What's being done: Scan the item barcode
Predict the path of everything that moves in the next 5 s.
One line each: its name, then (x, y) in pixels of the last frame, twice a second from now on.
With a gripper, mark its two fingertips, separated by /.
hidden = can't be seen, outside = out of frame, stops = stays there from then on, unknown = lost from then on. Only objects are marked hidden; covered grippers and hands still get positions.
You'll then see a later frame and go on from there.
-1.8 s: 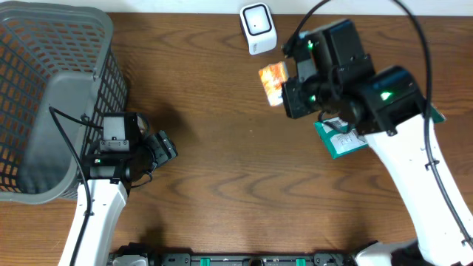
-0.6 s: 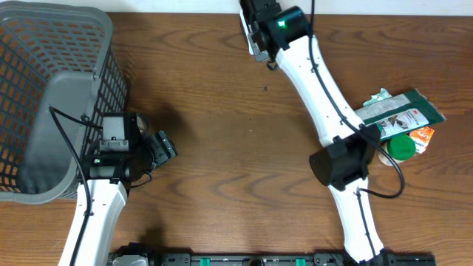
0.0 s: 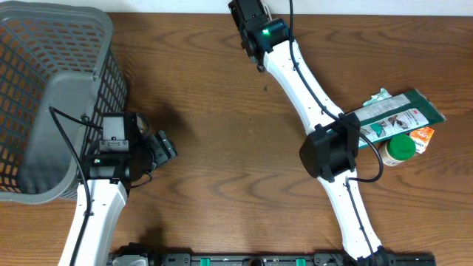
small orange and white packet: hidden hidden hidden hidden hidden hidden (287, 43) (327, 60) (358, 86) hidden hidden
robot's right gripper: (272, 41)/(272, 41) (273, 42)/(273, 42) (278, 46)/(278, 46) (277, 48)/(277, 48) (275, 32)/(275, 32) (282, 53)/(282, 53) (292, 51)/(292, 51) (339, 73)/(339, 73) (366, 104)/(366, 104) (344, 132)/(344, 132) (321, 143)/(357, 150)

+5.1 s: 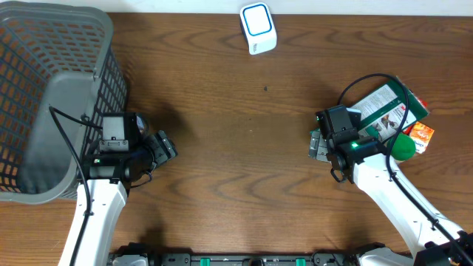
robot's left gripper: (145, 162)/(169, 145) (145, 162)/(169, 145) (145, 162)/(169, 145) (145, 162)/(169, 145) (145, 162)/(169, 145) (145, 162)/(169, 145) (145, 162)/(169, 145) (145, 162)/(169, 145) (144, 161)/(169, 144) (108, 169)/(141, 150) (82, 171)/(115, 158)
robot's right gripper: (321, 143)/(357, 150) (321, 143)/(357, 150) (321, 143)/(357, 150) (327, 138)/(365, 148) (361, 138)/(394, 155) (361, 140)/(397, 149) (353, 147)/(390, 154) stops

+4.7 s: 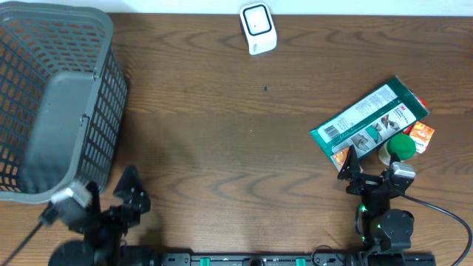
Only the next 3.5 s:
robot's left gripper: (95, 183)/(128, 165) (79, 150)/(110, 142) (107, 147)/(133, 137) (117, 158)/(146, 145) stops

